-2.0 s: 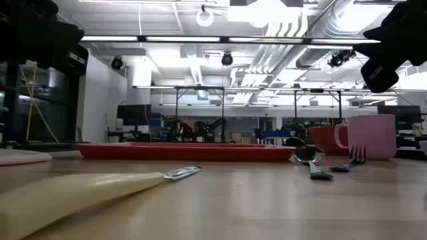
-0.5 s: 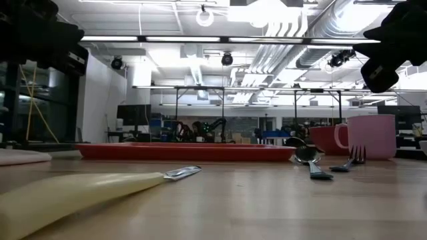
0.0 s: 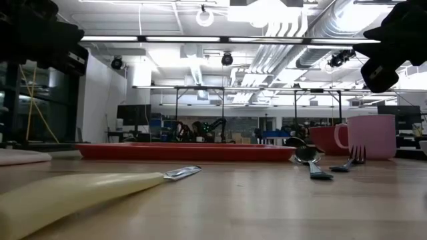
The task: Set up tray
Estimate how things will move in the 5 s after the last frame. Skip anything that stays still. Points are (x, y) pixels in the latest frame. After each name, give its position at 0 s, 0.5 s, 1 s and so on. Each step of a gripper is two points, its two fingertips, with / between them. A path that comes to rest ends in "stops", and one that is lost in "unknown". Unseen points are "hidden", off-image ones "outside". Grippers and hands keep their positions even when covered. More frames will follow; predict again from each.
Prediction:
robot's left gripper: (81, 36)/(73, 30) (81, 36)/(73, 30) (81, 36)/(73, 29) (77, 19)/(69, 10) (74, 18)/(65, 9) (72, 40)/(65, 31) (74, 41)/(67, 31) (74, 41)/(67, 31) (74, 40)/(67, 31) (95, 49)/(92, 41) (103, 44)/(101, 36)
robot's right gripper: (365, 36)/(358, 45) (364, 36)/(358, 45) (353, 30)/(348, 38) (350, 1)/(345, 9) outside outside outside/(343, 2) (400, 42)/(399, 45) (393, 50)/(390, 52) (387, 77)/(381, 79) (387, 109)/(381, 108)

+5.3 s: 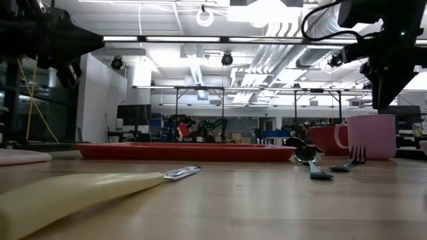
pink mug: (370, 137) (370, 137) (370, 137) (368, 137) (370, 137) (368, 137) (341, 116) (290, 65) (259, 58) (228, 51) (209, 47)
robot's left gripper: (105, 47)/(102, 39) (104, 55)/(102, 48) (103, 59)/(101, 53) (103, 59)/(101, 52) (103, 59)/(101, 52) (104, 60)/(102, 53) (105, 59)/(104, 52) (108, 52)/(107, 45) (117, 43)/(116, 36) (143, 28)/(143, 25) (164, 38)/(166, 37)
robot's right gripper: (382, 110)/(377, 109) (381, 113)/(377, 114) (382, 122)/(380, 121) (381, 128)/(380, 127) (374, 129)/(374, 129) (367, 128)/(367, 128) (341, 103)/(341, 103) (291, 51)/(291, 51) (228, 32)/(228, 32) (211, 27)/(211, 27) (214, 29)/(214, 29)

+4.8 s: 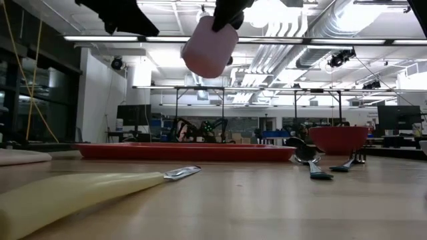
pink mug: (209, 47) (209, 47) (206, 44) (201, 41) (197, 41) (197, 47) (197, 53) (197, 54) (199, 51) (199, 51) (194, 62)
robot's left gripper: (158, 35)/(160, 33) (168, 35)/(170, 33) (167, 37)/(174, 32) (175, 48)/(184, 41) (182, 47)/(190, 41) (184, 46)/(188, 43) (187, 53)/(189, 52) (187, 57)/(188, 57) (188, 58)/(188, 58) (187, 58)/(188, 58) (183, 64)/(183, 64)
robot's right gripper: (214, 30)/(214, 30) (214, 29)/(214, 29) (210, 26)/(210, 26) (208, 25)/(208, 25) (203, 22)/(203, 22) (199, 39)/(199, 39) (197, 36)/(197, 36) (196, 35)/(196, 35) (191, 28)/(191, 30) (192, 29)/(192, 31) (192, 29)/(192, 35)

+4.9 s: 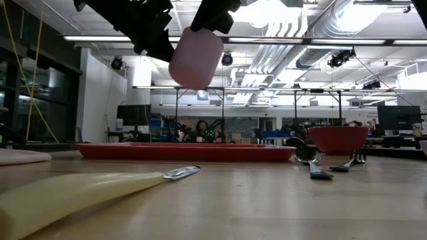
pink mug: (195, 59) (187, 74) (179, 89) (176, 93) (176, 93) (177, 87) (177, 82) (165, 95) (149, 102) (142, 107) (142, 114)
robot's left gripper: (183, 64)/(183, 64) (177, 75)/(177, 75) (166, 86)/(166, 86) (162, 91)/(162, 91) (163, 90)/(163, 90) (166, 86)/(166, 86) (164, 82)/(164, 82) (151, 98)/(152, 98) (135, 103)/(135, 103) (126, 110)/(126, 110) (129, 113)/(129, 113)
robot's right gripper: (192, 28)/(192, 34) (192, 32)/(193, 38) (199, 40)/(200, 45) (227, 59)/(228, 61) (233, 36)/(234, 40) (253, 48)/(256, 52) (274, 52)/(277, 59) (278, 56)/(281, 66) (279, 57)/(281, 67) (278, 54)/(280, 64) (277, 58)/(280, 67)

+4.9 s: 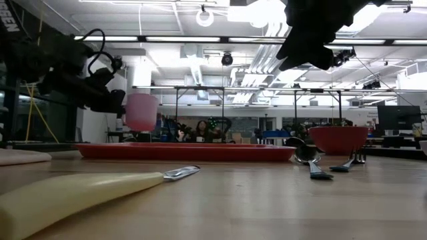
pink mug: (141, 112) (147, 124) (146, 128) (144, 132) (144, 133) stops
robot's left gripper: (127, 112)/(127, 112) (134, 123)/(134, 123) (132, 127)/(132, 127) (129, 128)/(131, 128) (129, 128)/(132, 129) (129, 128)/(132, 129) (127, 128)/(135, 128) (125, 110)/(135, 111) (131, 76)/(138, 73) (138, 47)/(142, 41) (145, 36)/(147, 29)

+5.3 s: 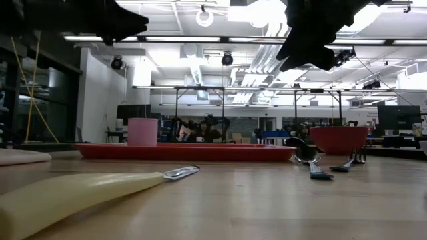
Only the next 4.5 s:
white bowl: (424, 147) (424, 147) (424, 147) (424, 147) (424, 147) (424, 147) (424, 147) (424, 147) (423, 149) (418, 154)
robot's left gripper: (148, 28)/(149, 20) (147, 39)/(145, 31) (137, 57)/(136, 46) (137, 78)/(140, 66) (134, 79)/(137, 63) stops
robot's right gripper: (277, 60)/(280, 68) (280, 55)/(282, 65) (302, 55)/(300, 66) (403, 74)/(388, 85) outside outside outside outside outside outside

